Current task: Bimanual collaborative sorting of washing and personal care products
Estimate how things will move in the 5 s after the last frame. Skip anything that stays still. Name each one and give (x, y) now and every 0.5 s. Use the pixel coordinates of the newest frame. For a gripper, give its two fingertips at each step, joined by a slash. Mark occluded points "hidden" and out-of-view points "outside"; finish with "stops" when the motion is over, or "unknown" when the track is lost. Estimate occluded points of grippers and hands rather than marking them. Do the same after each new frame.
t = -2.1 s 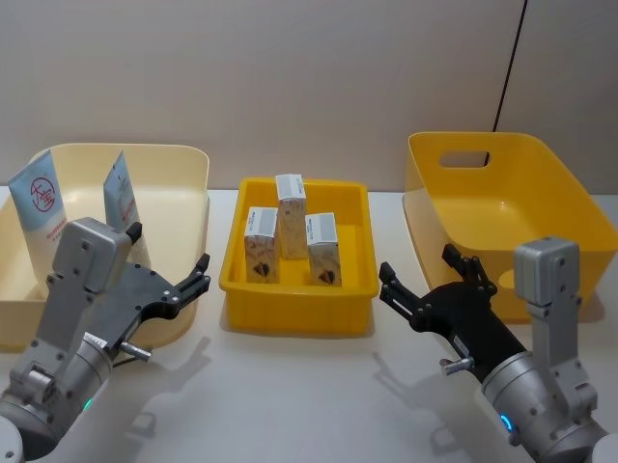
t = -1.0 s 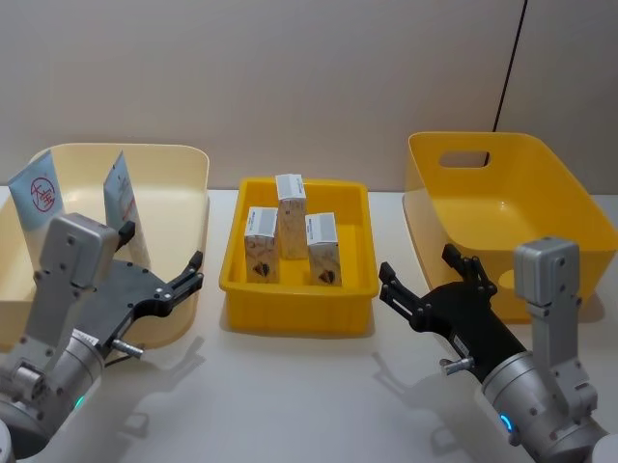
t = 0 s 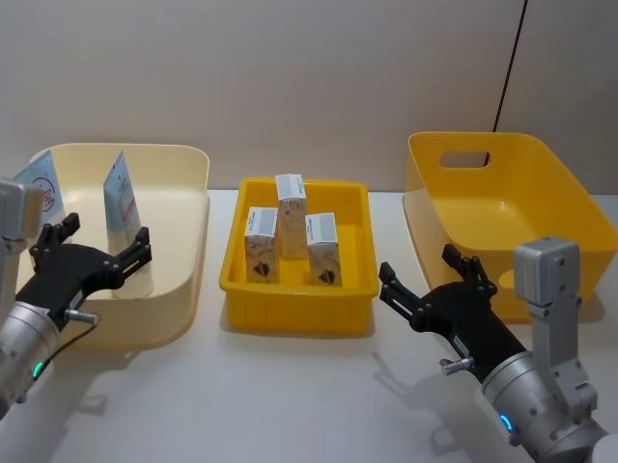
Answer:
blue and white cleanser tube: (128, 227) (128, 227) (128, 227) (128, 227) (129, 227) (131, 227) (139, 228) (141, 228) (141, 228) (144, 225) (147, 199)
robot's left gripper: (70, 213)/(137, 228) (74, 213)/(139, 223) (87, 208)/(149, 218) (91, 201)/(154, 212) (99, 199)/(160, 211) (106, 200)/(160, 211) (121, 203)/(147, 209) (125, 205)/(141, 208) (125, 205)/(141, 208) (127, 205)/(143, 208) (128, 188)/(143, 192)

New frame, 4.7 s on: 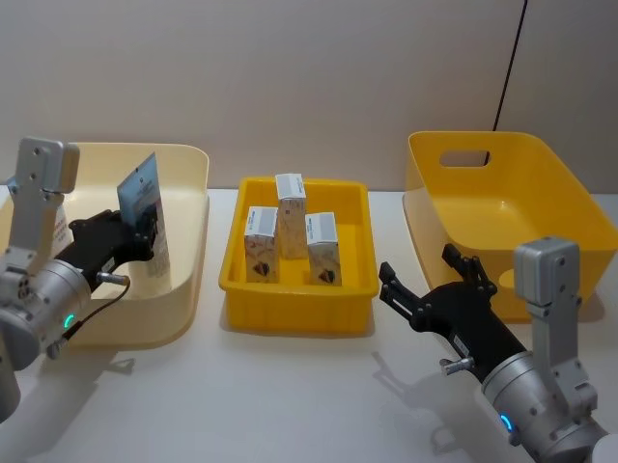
blue and white cleanser tube: (146, 223) (148, 183) (154, 144) (182, 118) (236, 136) (304, 175) (347, 206) (367, 223) (373, 229) stops
robot's left gripper: (129, 204)/(144, 207) (126, 171)/(142, 174) (131, 117)/(146, 122) (162, 87)/(177, 94) (221, 106)/(232, 115) (297, 148)/(306, 159) (347, 179)/(354, 190) (362, 187)/(369, 198) (366, 192)/(373, 204) stops
robot's right gripper: (384, 268)/(446, 248) (384, 268)/(446, 248) (384, 268)/(446, 248) (384, 268)/(446, 248) (384, 268)/(446, 248) (384, 268)/(446, 248) (381, 269)/(443, 249) (380, 286)/(437, 258) (407, 355)/(455, 314) (424, 407)/(464, 357) (414, 377)/(454, 323)

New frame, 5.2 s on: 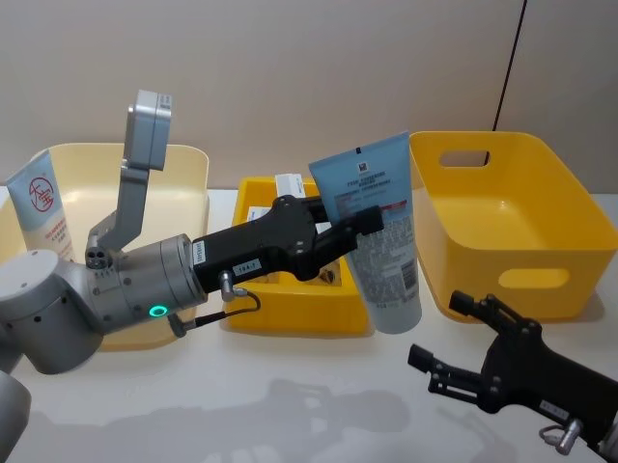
blue and white cleanser tube: (376, 230) (376, 230) (375, 230) (374, 230) (372, 235) (372, 238) (370, 239) (369, 239) (377, 241) (418, 243) (472, 227)
robot's left gripper: (368, 193)/(375, 205) (368, 193)/(375, 204) (368, 193)/(375, 204) (368, 193)/(375, 204) (368, 193)/(375, 204) (368, 193)/(375, 205) (368, 192)/(376, 205) (364, 181)/(386, 216) (359, 177)/(387, 223) stops
robot's right gripper: (411, 355)/(452, 300) (411, 312)/(454, 257) (393, 282)/(436, 233) (351, 277)/(392, 230) (327, 280)/(359, 239) (324, 274)/(345, 247) (324, 274)/(341, 251) (324, 273)/(340, 252) (329, 275)/(345, 254) (369, 276)/(386, 256) (426, 258)/(446, 242)

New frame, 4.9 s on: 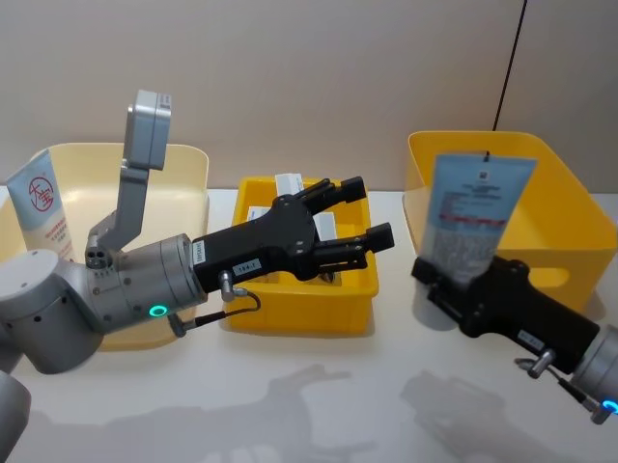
blue and white cleanser tube: (465, 236) (499, 190) (517, 150) (505, 150) (491, 165) (473, 204) (456, 243) stops
robot's left gripper: (359, 177)/(387, 223) (359, 177)/(387, 223) (359, 177)/(387, 223) (359, 177)/(387, 223) (360, 177)/(387, 223) (359, 177)/(387, 223) (359, 177)/(387, 223) (359, 177)/(387, 223) (359, 177)/(387, 223) (331, 192)/(368, 234) (291, 206)/(336, 245)
robot's right gripper: (416, 264)/(435, 247) (459, 221)/(482, 208) (480, 163)/(505, 153) (472, 157)/(496, 149) (459, 175)/(490, 168) (445, 183)/(499, 174) (446, 182)/(500, 173) (453, 160)/(509, 148) (451, 157)/(509, 143) (427, 193)/(485, 177) (400, 238)/(460, 219)

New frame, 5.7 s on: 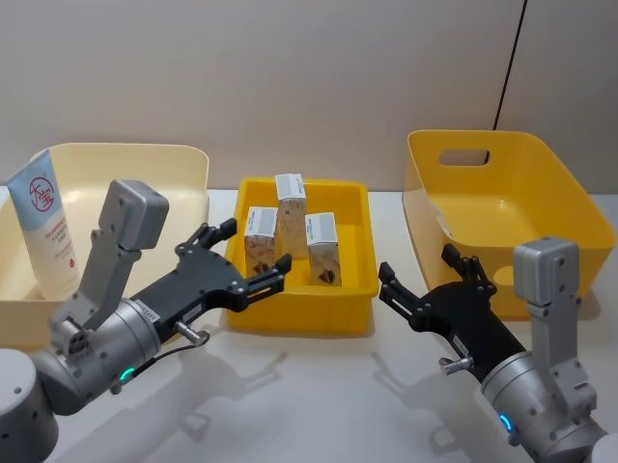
robot's left gripper: (230, 218)/(283, 253) (182, 221)/(241, 254) (137, 222)/(202, 253) stops
robot's right gripper: (383, 268)/(445, 248) (384, 268)/(446, 249) (378, 273)/(438, 251) (359, 264)/(416, 240) (331, 251)/(386, 224) (311, 249)/(364, 220) (300, 251)/(353, 222) (291, 251)/(344, 223) (295, 251)/(346, 226) (307, 245)/(336, 232) (311, 244)/(334, 233)

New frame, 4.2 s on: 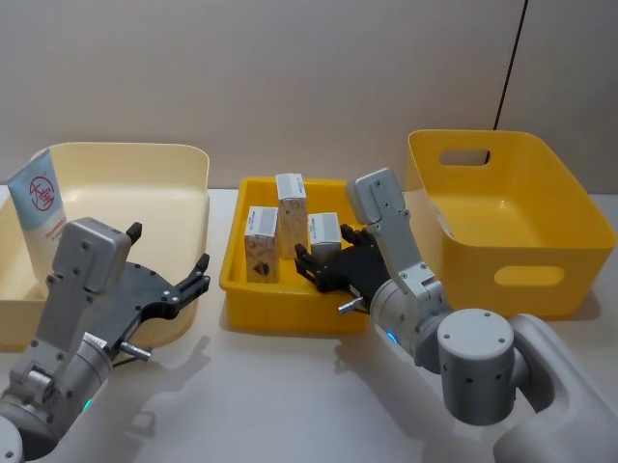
small beige carton with white top: (325, 250) (325, 249) (327, 244) (340, 197) (391, 130) (468, 106) (509, 141) (530, 186) (514, 210) (497, 229) (488, 239)
robot's right gripper: (299, 249)/(343, 228) (311, 244)/(333, 234) (313, 238)/(335, 227) (324, 192)/(348, 182) (369, 118)/(396, 107) (458, 88)/(488, 80) (517, 124)/(548, 119) (516, 172)/(544, 169) (500, 197)/(527, 195) (492, 204)/(523, 202) (476, 207)/(536, 204)

